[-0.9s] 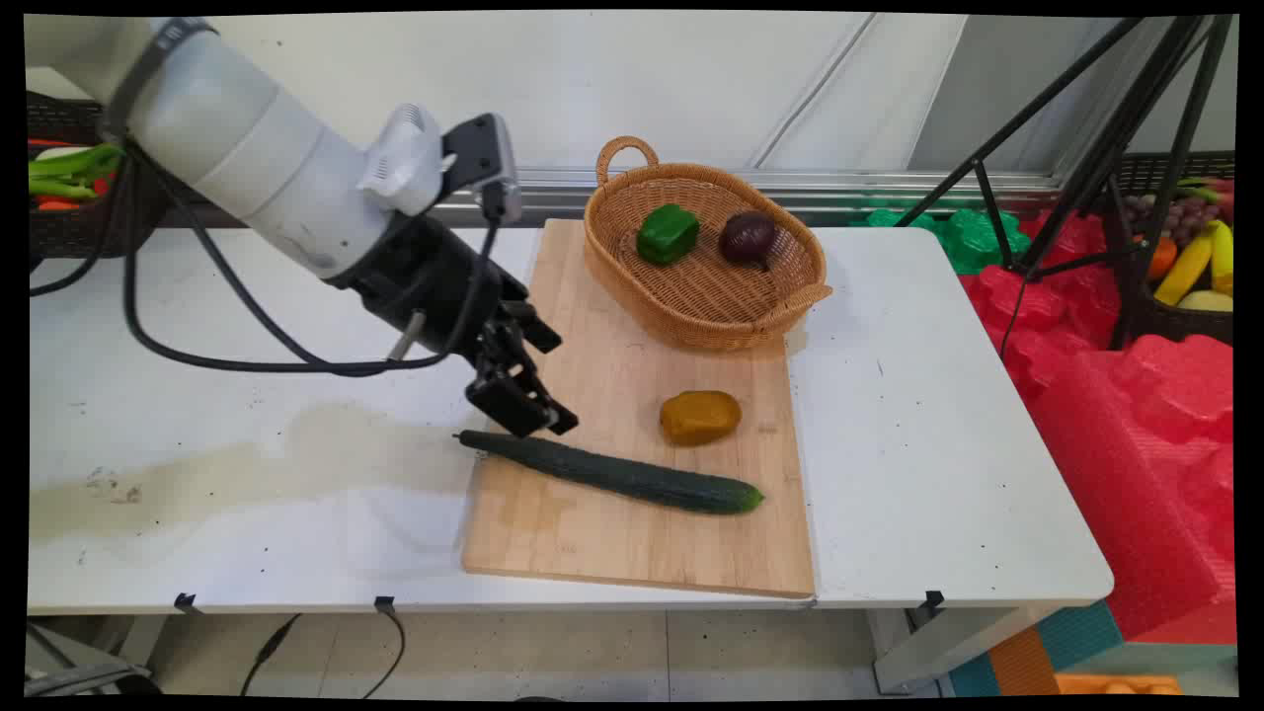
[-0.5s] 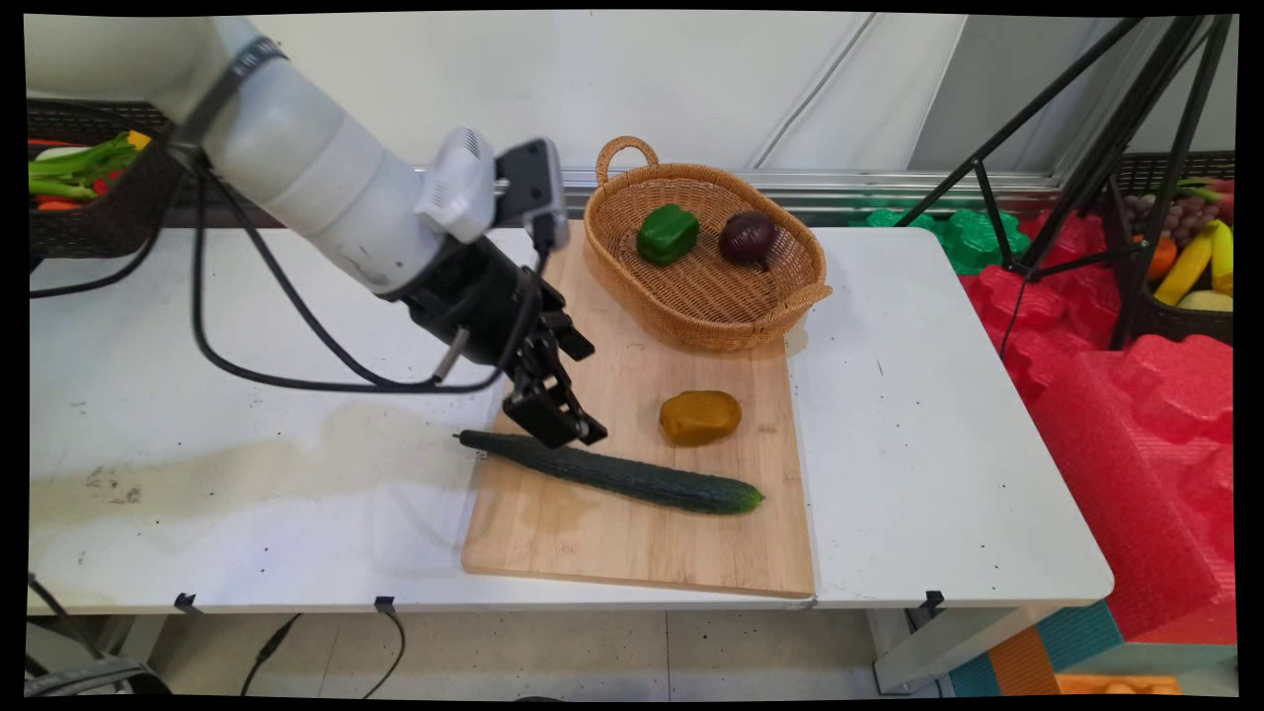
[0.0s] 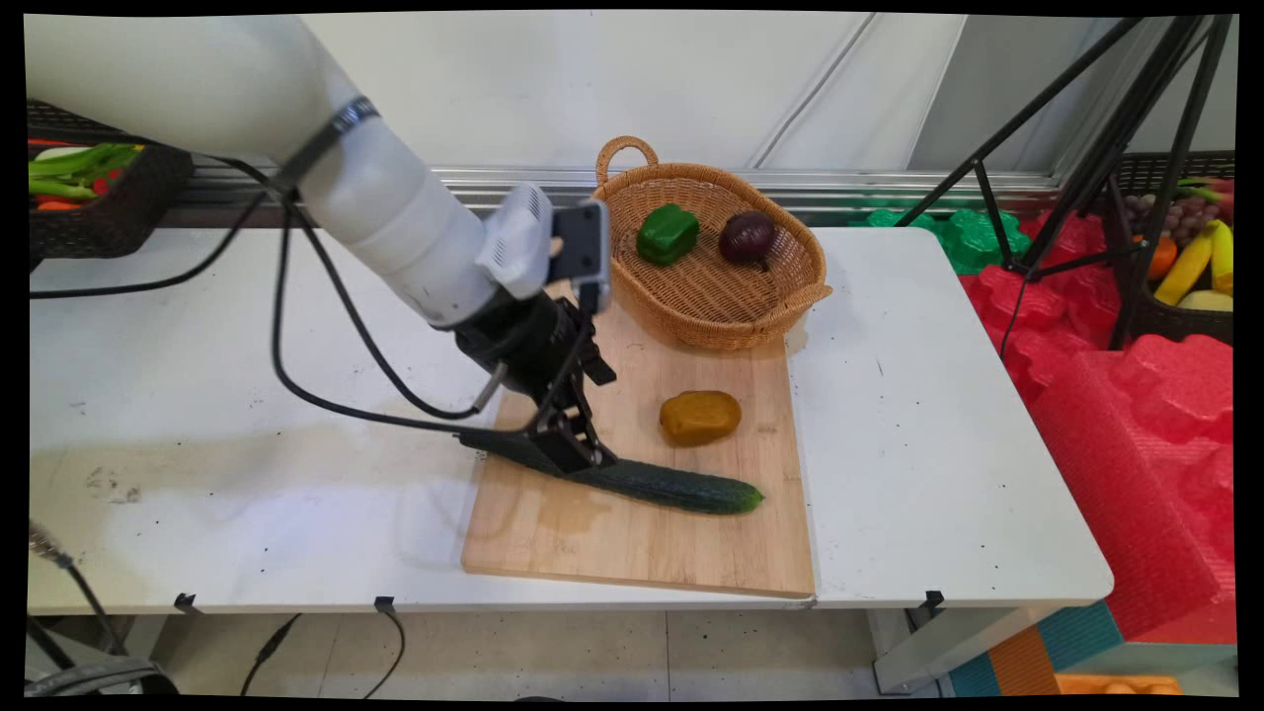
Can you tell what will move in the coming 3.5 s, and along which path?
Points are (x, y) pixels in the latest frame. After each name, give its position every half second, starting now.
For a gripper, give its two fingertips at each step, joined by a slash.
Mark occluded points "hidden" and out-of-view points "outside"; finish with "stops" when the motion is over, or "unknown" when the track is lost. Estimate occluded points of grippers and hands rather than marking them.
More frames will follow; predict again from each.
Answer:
long dark green cucumber: (612, 474) (612, 474) (612, 474) (614, 473) (635, 427) (662, 339) (685, 231) (689, 203)
black robot gripper: (600, 462)/(610, 377) (600, 492)/(627, 407) (610, 510)/(631, 436) (611, 499)/(621, 459) (626, 453)/(636, 413) (652, 364)/(660, 327) (680, 251)/(686, 219) (690, 224)/(696, 193)

